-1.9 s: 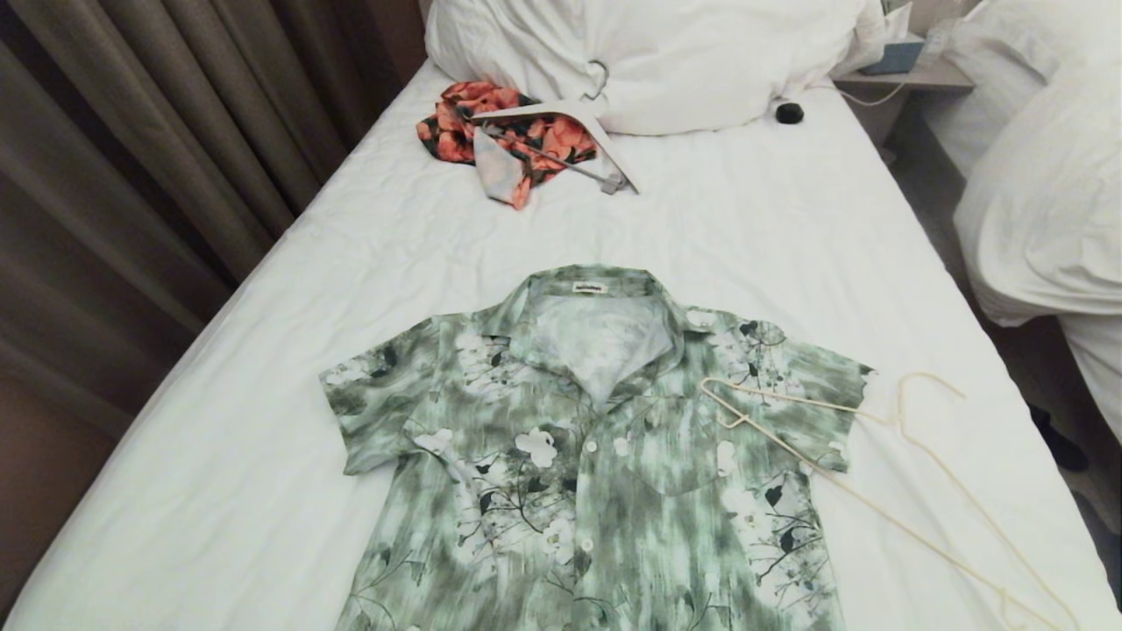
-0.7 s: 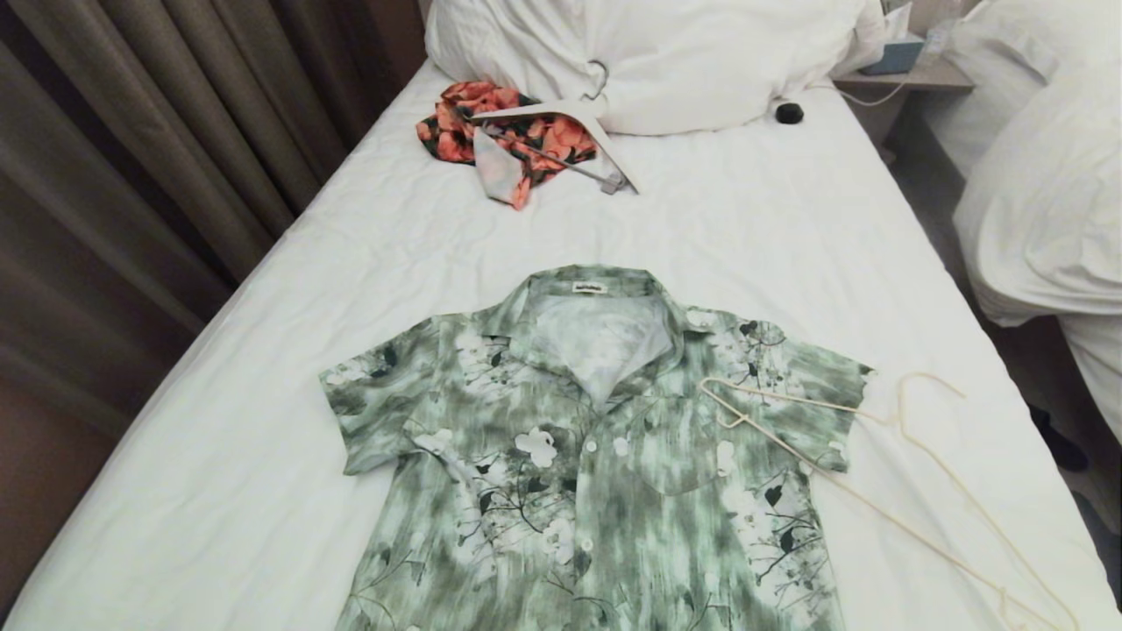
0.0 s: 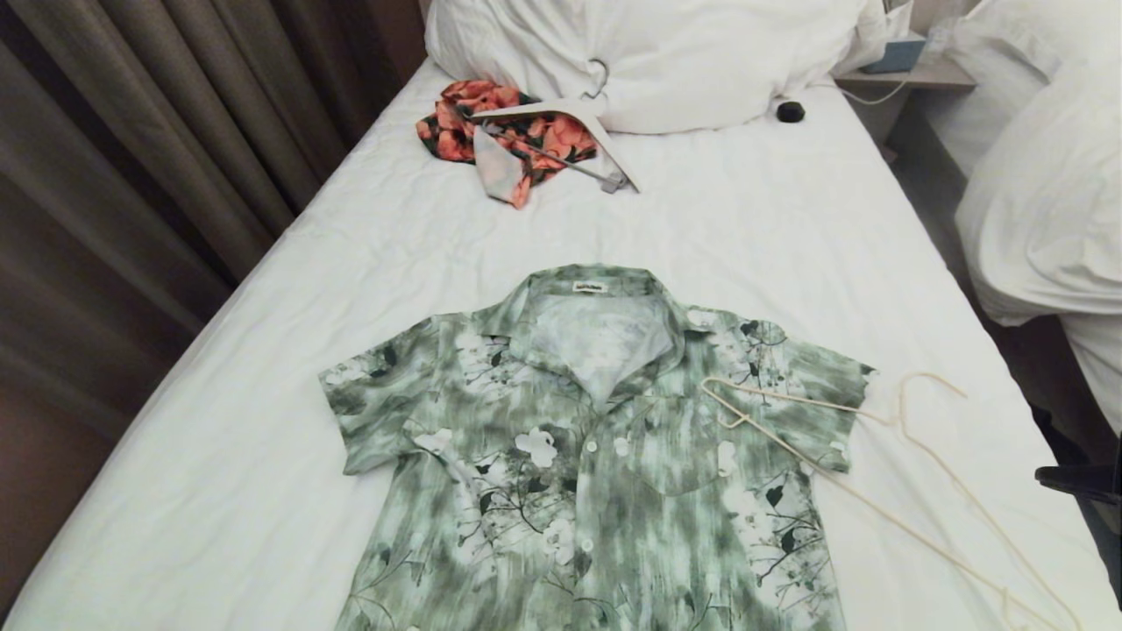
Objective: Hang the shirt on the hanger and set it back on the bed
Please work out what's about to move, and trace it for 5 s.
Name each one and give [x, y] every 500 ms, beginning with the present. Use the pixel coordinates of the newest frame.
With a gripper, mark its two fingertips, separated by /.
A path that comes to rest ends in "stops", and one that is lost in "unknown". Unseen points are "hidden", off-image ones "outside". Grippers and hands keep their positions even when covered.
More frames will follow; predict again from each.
cream wire hanger: [905, 485] [905, 485] [905, 485] [905, 485] [905, 485] [899, 484] [891, 482] [920, 457] [938, 400] [945, 367] [945, 342]
robot's right gripper: [1046, 479]/[1047, 479] [1067, 495]/[1068, 496] [1047, 503]/[1053, 513] [994, 472]/[1001, 500] [962, 477]/[961, 498] [915, 474]/[906, 490] [897, 480]/[894, 485] [921, 456]/[921, 456] [952, 411]/[951, 409] [959, 383]/[958, 380] [963, 380]/[961, 375]

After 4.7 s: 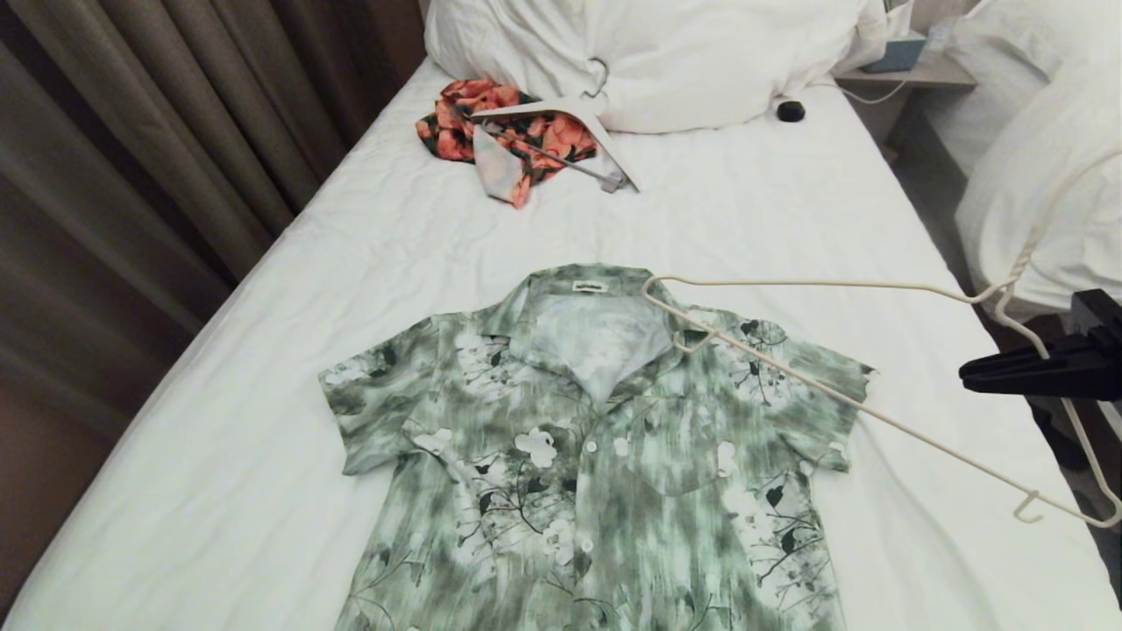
cream wire hanger: [947, 356] [944, 334] [942, 313] [938, 297] [924, 298] [917, 300] [911, 303] [905, 307] [904, 307] [900, 306] [863, 317]
robot's left gripper: outside outside [220, 549]/[222, 549] [433, 402]/[434, 402] [500, 356]/[535, 353] [502, 366]/[550, 361] [515, 355]/[567, 349] [523, 350]/[576, 345] [538, 341]/[558, 338] [533, 313]/[534, 313] [518, 283]/[519, 283]
robot's right gripper: [964, 383]/[963, 379] [961, 365]/[959, 360] [963, 345]/[961, 341] [962, 329]/[960, 324] [947, 324]/[946, 320] [940, 327]/[939, 323] [934, 329]/[933, 326] [924, 333]/[923, 329] [923, 333]/[922, 329] [919, 332]/[918, 328] [880, 345]/[879, 341]

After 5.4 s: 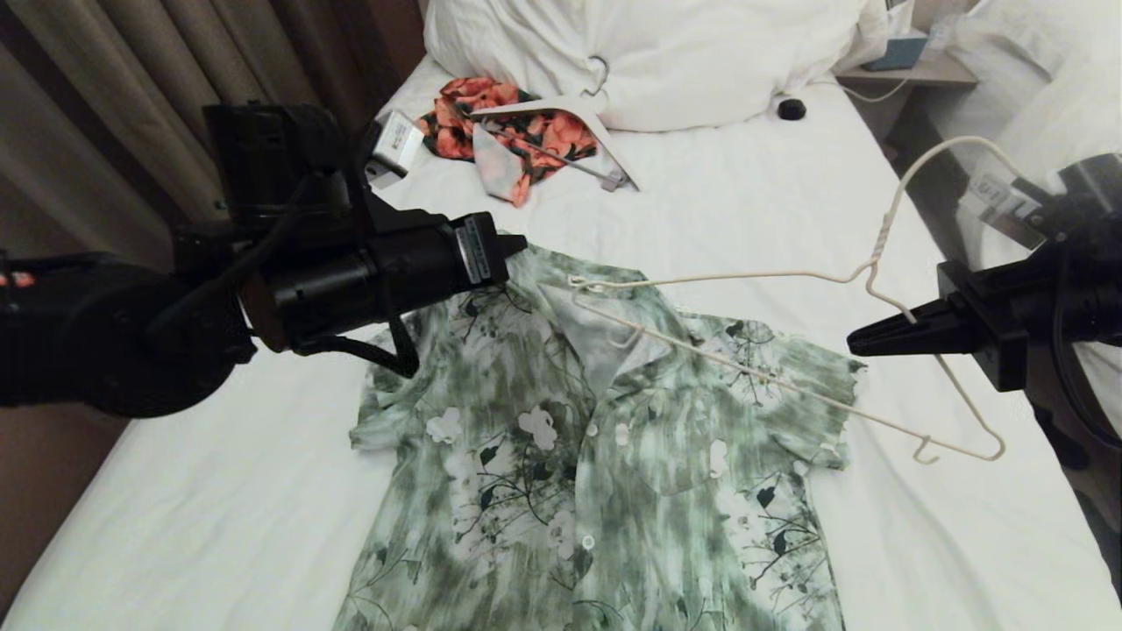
green floral shirt: [596, 452] [599, 452] [606, 455] [611, 464] [622, 470] [627, 473] [631, 473] [634, 473] [635, 473] [631, 473] [622, 480]
cream wire hanger: [833, 324] [795, 323] [781, 310] [772, 307] [784, 312] [793, 310] [805, 304] [815, 308] [812, 312] [787, 320] [761, 337]
robot's left gripper: [523, 249]/[525, 249] [555, 225]/[556, 225] [624, 208]/[625, 208] [733, 226]/[735, 226] [856, 252]/[860, 252] [864, 292]/[912, 304] [818, 355]/[962, 418] [741, 424]/[907, 534] [657, 453]/[746, 524] [503, 436]/[504, 437] [449, 426]/[451, 429]
robot's right gripper: [853, 350]/[852, 346] [824, 346]/[823, 343] [809, 337]/[808, 334] [796, 338]/[795, 334] [800, 351]/[798, 347] [805, 351]/[803, 347] [816, 341]/[814, 336] [827, 338]/[824, 334] [831, 343]/[828, 338] [811, 355]/[808, 350] [777, 381]/[774, 375]

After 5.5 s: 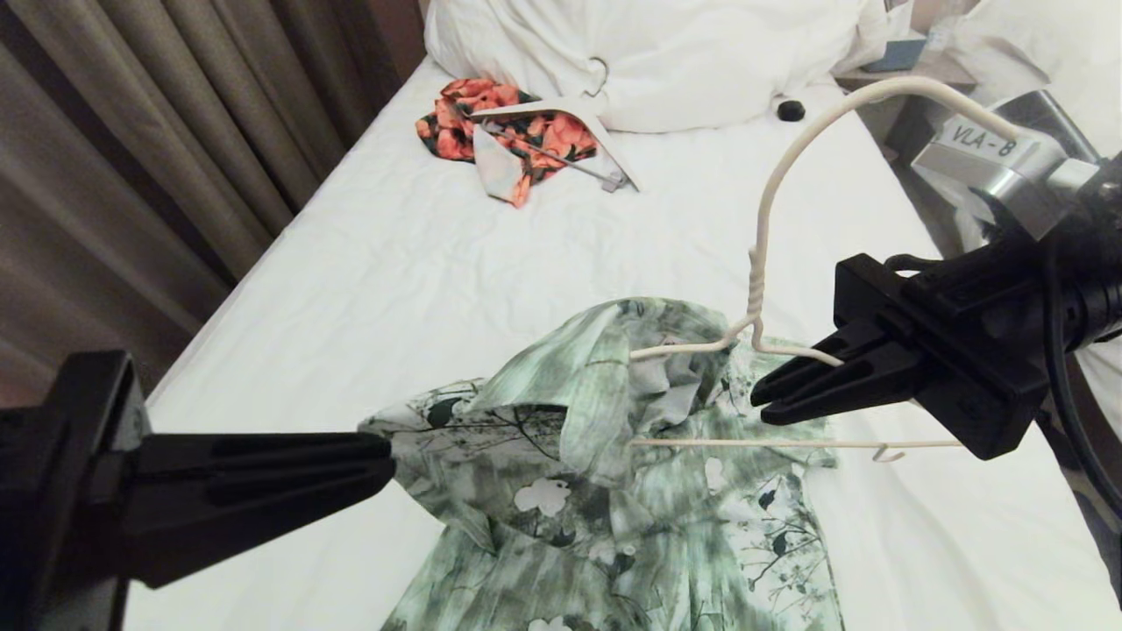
green floral shirt: [614, 487] [610, 489] [610, 489] [608, 491] [603, 502] [601, 507] [601, 503] [598, 488] [590, 459] [576, 430] [567, 416]
cream wire hanger: [736, 354] [733, 356] [733, 353] [732, 359] [729, 376] [720, 375] [703, 351] [672, 295] [637, 212] [616, 149] [616, 127]
robot's left gripper: [383, 466]/[386, 477] [453, 360]/[501, 478] [573, 354]/[659, 482] [603, 362]/[691, 482] [640, 413]/[651, 429] [640, 415]/[648, 424] [638, 398]/[645, 407] [625, 363]/[632, 371] [612, 288]/[620, 293] [594, 226]/[603, 230] [602, 213]/[612, 216]
robot's right gripper: [758, 416]/[754, 409] [753, 418]/[749, 411] [753, 415]/[749, 408] [757, 417]/[752, 410] [759, 413]/[755, 406] [774, 420]/[755, 391] [853, 431]/[787, 335] [982, 384]/[938, 334] [1047, 408]/[1046, 407] [1088, 406]/[1087, 406] [1016, 372]/[1015, 372]

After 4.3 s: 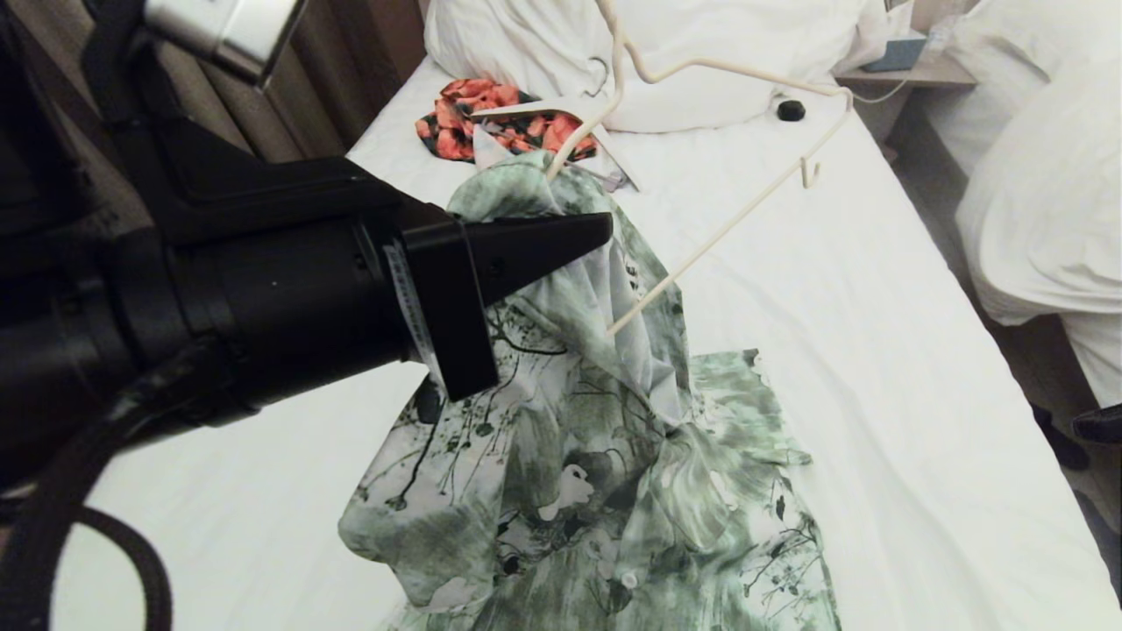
green floral shirt: [579, 435] [572, 422] [557, 403] [543, 386] [530, 370] [518, 354] [499, 342] [481, 333] [487, 340] [498, 346] [545, 373]
cream wire hanger: [614, 156] [622, 136] [599, 108] [584, 85] [571, 65] [555, 53] [541, 42] [528, 32] [536, 42] [547, 51] [582, 91]
robot's left gripper: [598, 232]/[607, 236] [604, 218]/[614, 222] [593, 200]/[603, 203] [565, 150]/[575, 151] [562, 144]/[572, 144] [546, 128]/[556, 127] [514, 95]/[524, 94] [507, 87]/[516, 85] [518, 101]/[527, 99] [527, 110]/[536, 109] [570, 155]/[579, 155]
robot's right gripper: [1079, 436]/[1078, 435] [1033, 386]/[1033, 386] [960, 365]/[960, 365] [816, 370]/[816, 370] [687, 370]/[687, 370] [649, 388]/[674, 393] [603, 375]/[646, 382] [577, 369]/[627, 378] [562, 345]/[614, 361] [582, 347]/[602, 353] [678, 304]/[679, 305]

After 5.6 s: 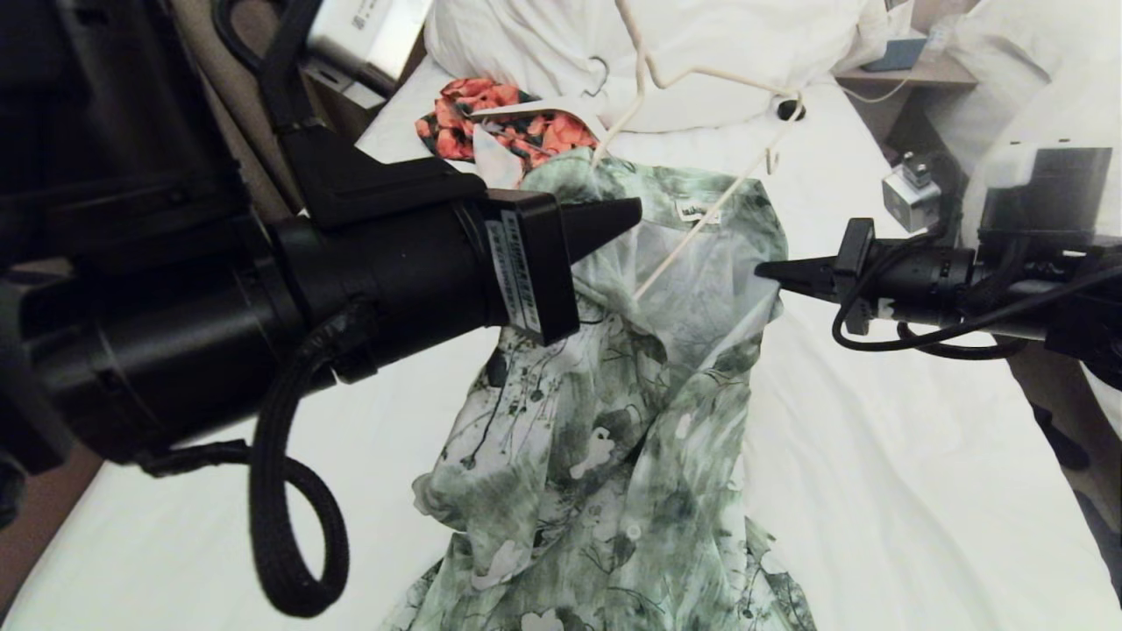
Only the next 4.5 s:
green floral shirt: [614, 412] [643, 438] [657, 451] [659, 457] [659, 459] [651, 454] [658, 458] [662, 459] [655, 450] [652, 447]
cream wire hanger: [631, 149] [697, 221] [723, 249] [718, 261] [708, 268] [691, 252] [701, 274] [701, 284] [691, 260] [685, 251]
robot's left gripper: [629, 217]/[639, 219] [688, 288]/[698, 291] [713, 328]/[723, 332] [706, 348]/[716, 353] [687, 347]/[696, 352] [666, 327]/[676, 331] [681, 356]/[690, 361] [673, 353]/[681, 357] [663, 334]/[672, 338] [658, 328]/[667, 333]
robot's right gripper: [761, 274]/[761, 275] [793, 250]/[794, 251] [794, 240]/[795, 241] [796, 248]/[797, 249] [810, 249]/[810, 250] [811, 249]/[811, 250] [816, 242]/[817, 243] [826, 245]/[827, 246] stops

